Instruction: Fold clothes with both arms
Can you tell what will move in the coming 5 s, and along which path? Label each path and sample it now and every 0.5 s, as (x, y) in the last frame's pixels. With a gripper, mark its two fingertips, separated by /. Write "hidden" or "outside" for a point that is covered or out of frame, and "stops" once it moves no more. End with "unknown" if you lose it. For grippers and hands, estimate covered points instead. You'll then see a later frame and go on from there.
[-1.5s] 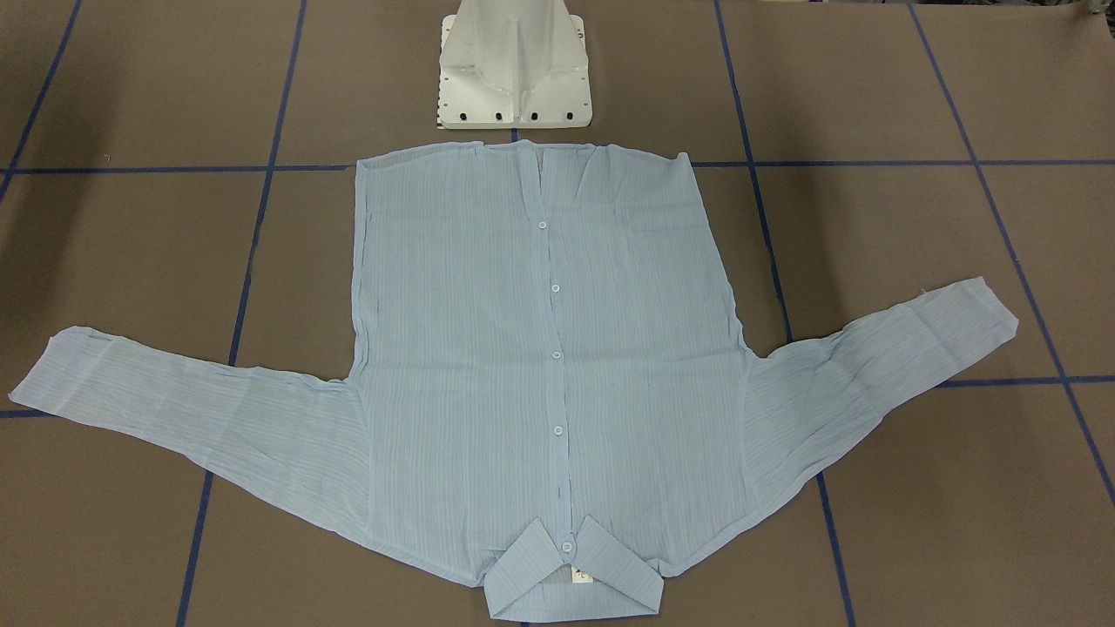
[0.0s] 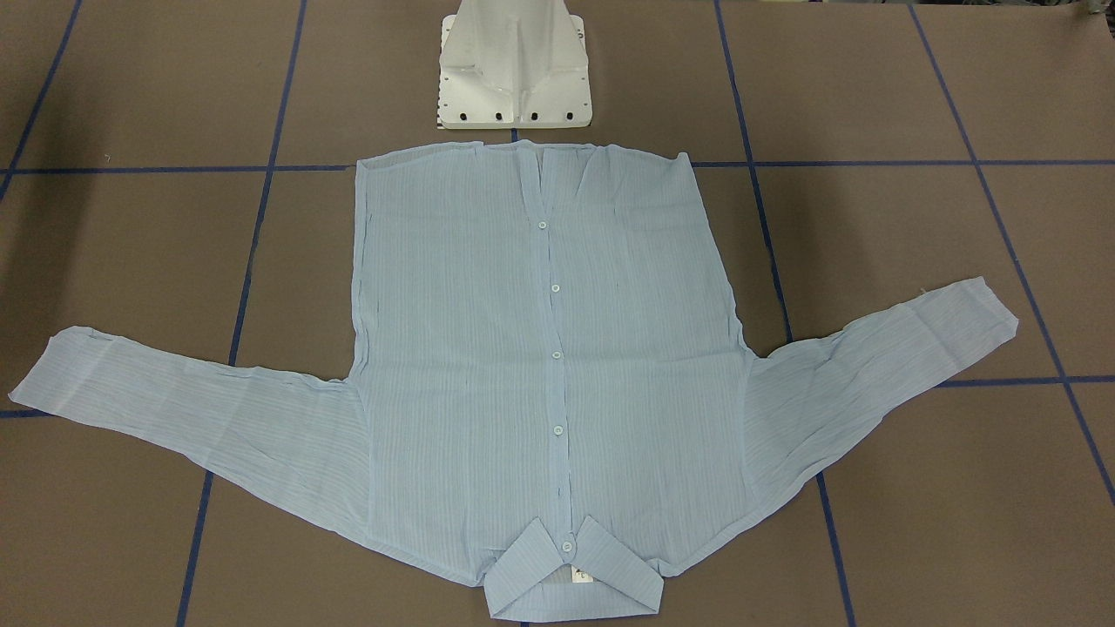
light blue button-up shirt: (540, 380) (540, 380) (540, 380) (540, 380) (540, 380) (540, 380) (540, 380) (540, 380) (544, 379) (556, 379) (568, 378)
robot's right gripper: outside outside outside (27, 334)/outside (63, 342)/(18, 334) (73, 353)/(32, 347) (72, 357)/(36, 350) (79, 354)/(45, 349) (70, 354)/(69, 353) (99, 356)/(98, 356) (279, 396)/(278, 396)

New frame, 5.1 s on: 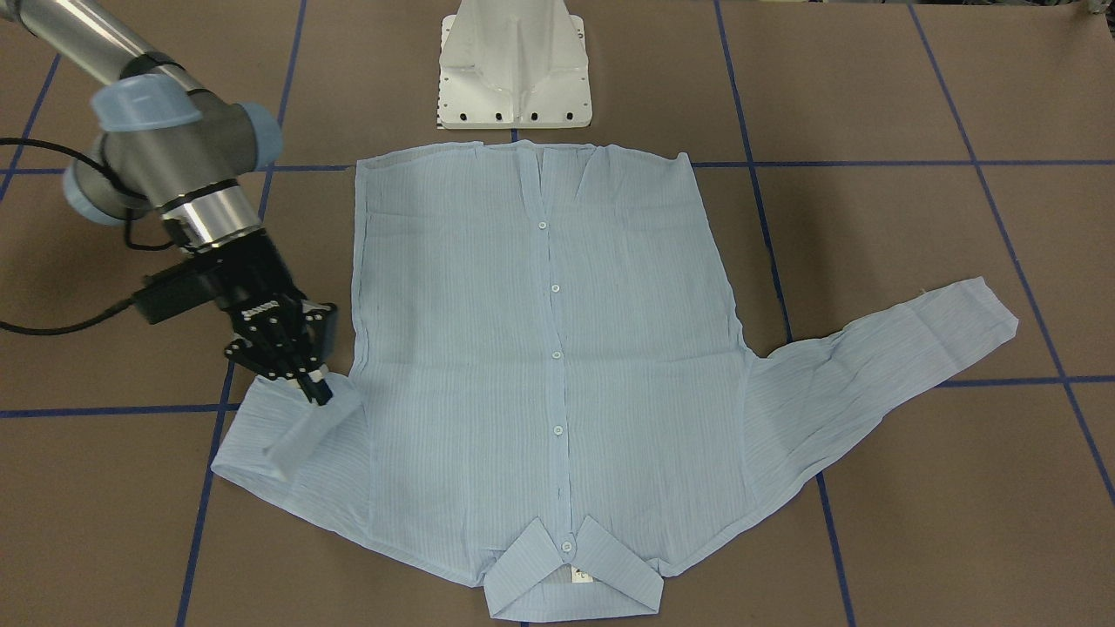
robot's left gripper: outside outside outside outside outside outside (1100, 310)/(1028, 274) (1007, 291)/(952, 269) (1016, 298)/(968, 288) (1011, 299)/(978, 294) (998, 296)/(965, 291)
robot's right gripper: (318, 403)/(317, 403) (515, 415)/(514, 415) (614, 363)/(612, 364) (654, 338)/(650, 340) (673, 328)/(629, 341) (584, 386)/(505, 388) (347, 364)/(258, 372) (116, 341)/(18, 356) (46, 333)/outside stops

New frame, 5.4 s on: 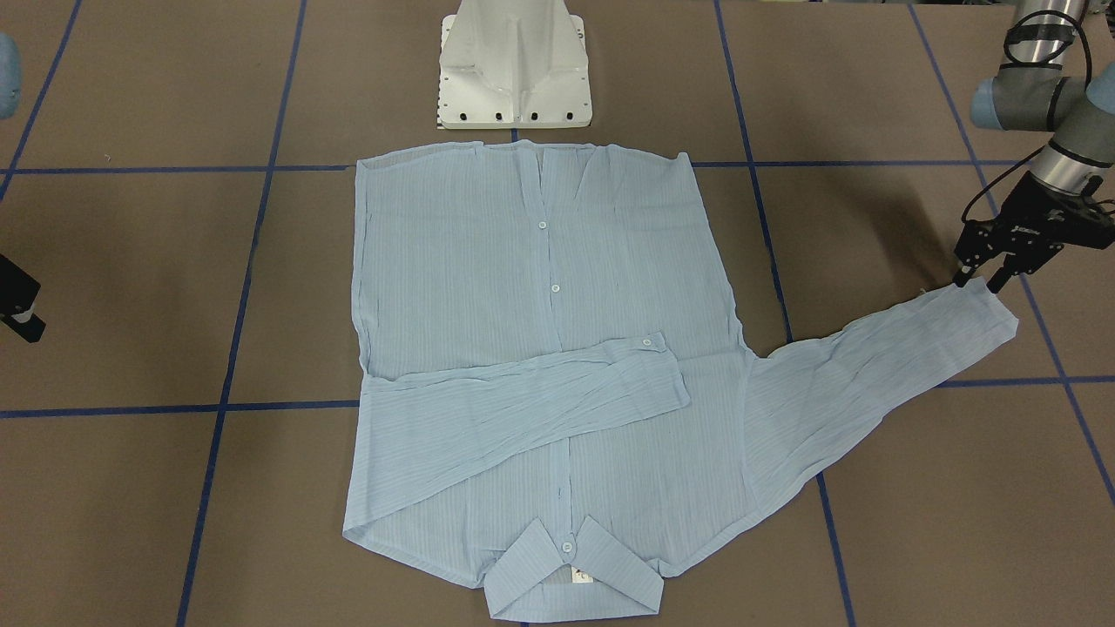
light blue button-up shirt: (589, 371) (589, 371) (589, 371) (589, 371) (589, 371) (589, 371) (586, 371) (578, 371) (568, 372) (559, 373) (556, 372)
robot's left gripper: (990, 292)/(958, 286) (991, 286)/(959, 280) (991, 285)/(959, 279) (987, 286)/(964, 281) (985, 285)/(969, 282) (976, 284)/(976, 283) (956, 279)/(956, 279) (890, 294)/(889, 294) (779, 349)/(778, 349) (609, 358)/(608, 357) (500, 345)/(500, 345)

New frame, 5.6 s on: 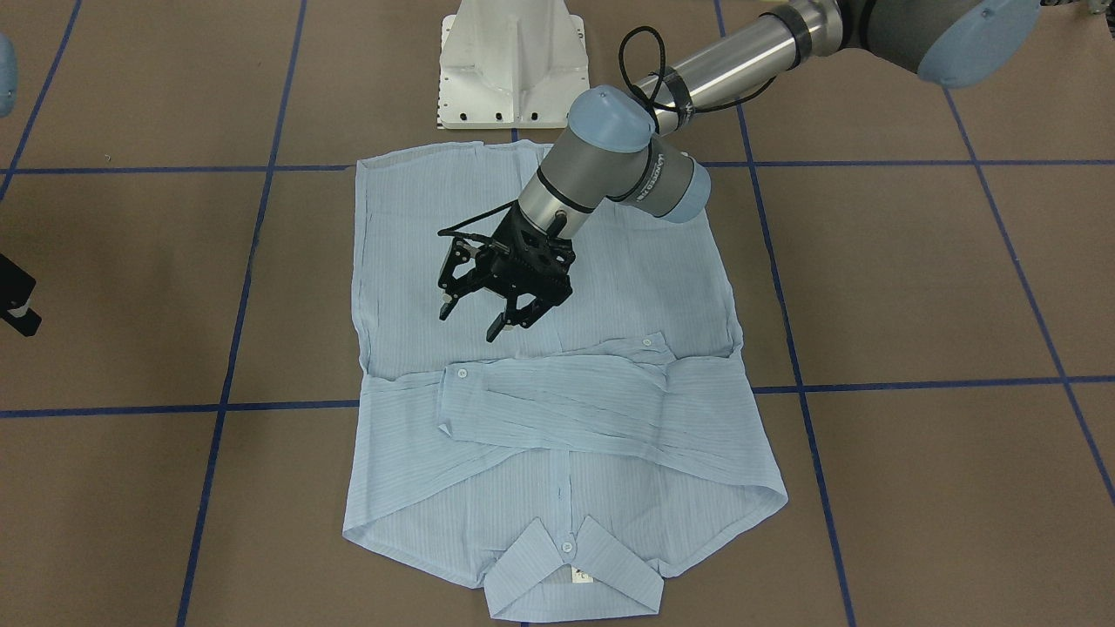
robot's left gripper: (483, 337)/(445, 318) (538, 323)/(483, 286) (655, 268)/(598, 238) (711, 215)/(656, 199) (706, 189)/(655, 180) (698, 180)/(657, 174) (686, 175)/(666, 173) (688, 173)/(668, 171) (691, 169)/(671, 167) (689, 168)/(672, 166) (680, 167)/(680, 167)
robot's right gripper: (34, 329)/outside (93, 324)/(9, 335) (210, 256)/(138, 262) (294, 203)/(232, 203) (309, 187)/(248, 187) stops

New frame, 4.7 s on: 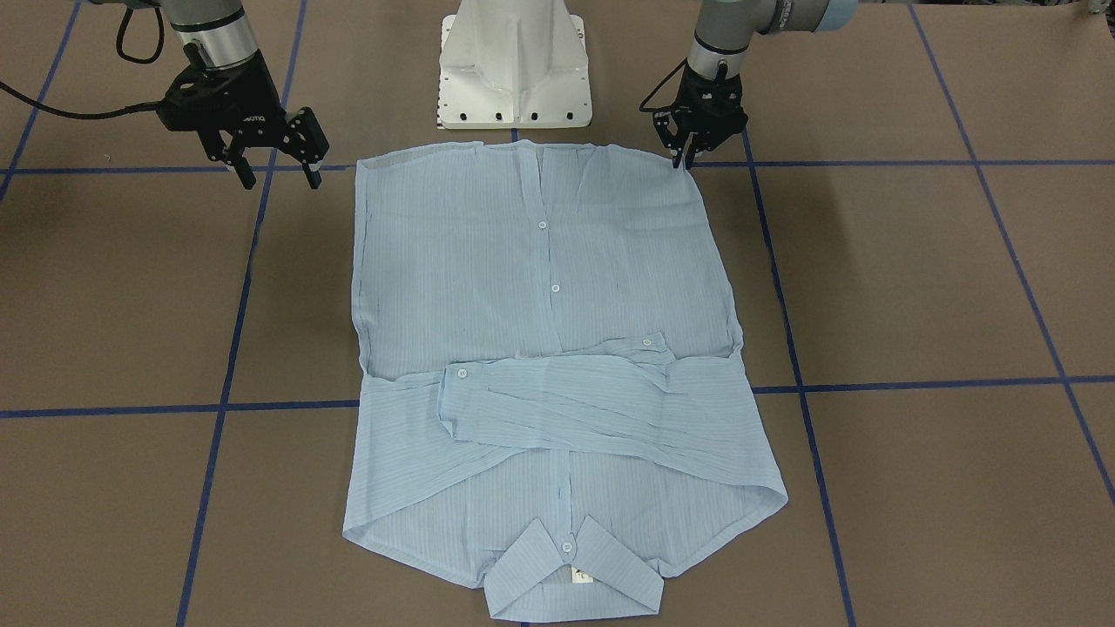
light blue button-up shirt: (552, 371) (552, 371) (552, 371) (552, 371) (552, 371) (552, 371) (552, 371) (551, 369) (548, 364) (545, 358) (543, 347)
robot's left gripper: (687, 168)/(674, 167) (679, 166)/(679, 166) (674, 163)/(674, 163) (668, 158)/(668, 158) (669, 158)/(669, 158) (670, 158)/(669, 158) (670, 157)/(670, 157) (670, 155)/(670, 155) (670, 155)/(669, 155) (668, 147)/(667, 147) (673, 79)/(672, 79)
robot's right gripper: (316, 188)/(255, 188) (319, 185)/(259, 185) (341, 172)/(286, 171) (359, 169)/(325, 168) (372, 171)/(341, 170) (374, 171)/(343, 170) (373, 168)/(352, 168) (368, 168)/(355, 168) (365, 169)/(357, 169) (358, 165)/(358, 165) (331, 71)/(331, 71)

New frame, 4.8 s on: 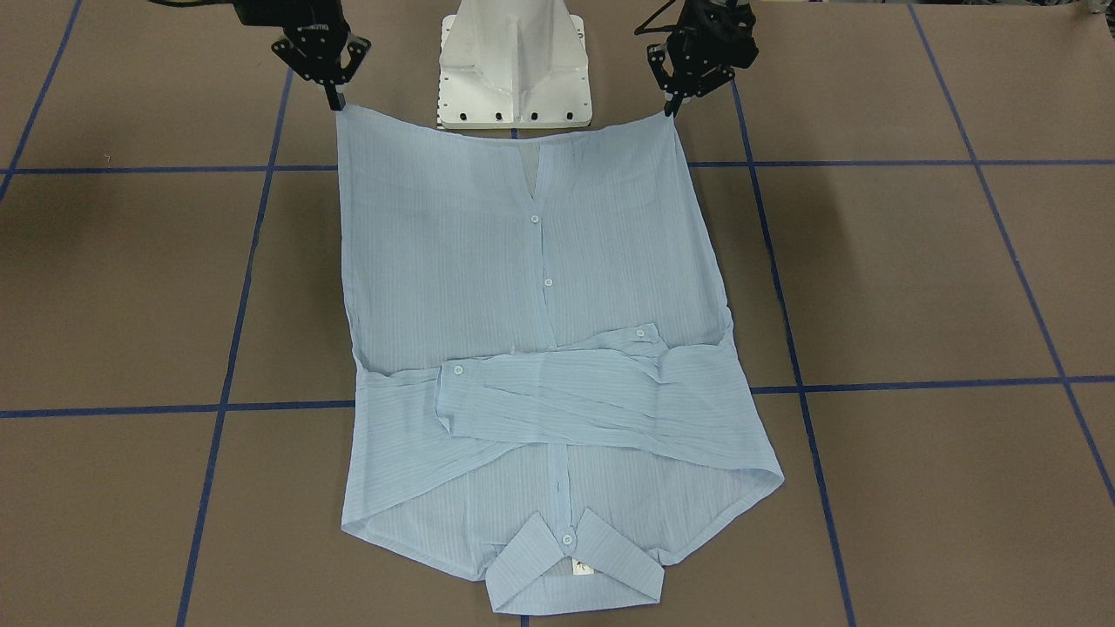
light blue button-up shirt: (544, 355) (541, 335) (539, 314) (541, 318) (545, 342) (549, 366) stops
robot's left gripper: (669, 116)/(669, 116) (681, 27)/(680, 26) (681, 88)/(681, 88) (717, 218)/(717, 218) (729, 326)/(728, 326) (740, 389)/(740, 389) (754, 401)/(753, 401) (770, 409)/(770, 409) (792, 404)/(746, 398) (807, 349)/(743, 335) (758, 284)/(702, 270)
robot's right gripper: (341, 112)/(341, 112) (333, 37)/(333, 37) (321, 57)/(321, 57) (330, 172)/(330, 172) (350, 318)/(350, 318) (340, 402)/(340, 402) (339, 416)/(339, 416) (341, 415)/(341, 415) (349, 413)/(307, 404) (342, 397)/(270, 386) (340, 397)/(269, 386)

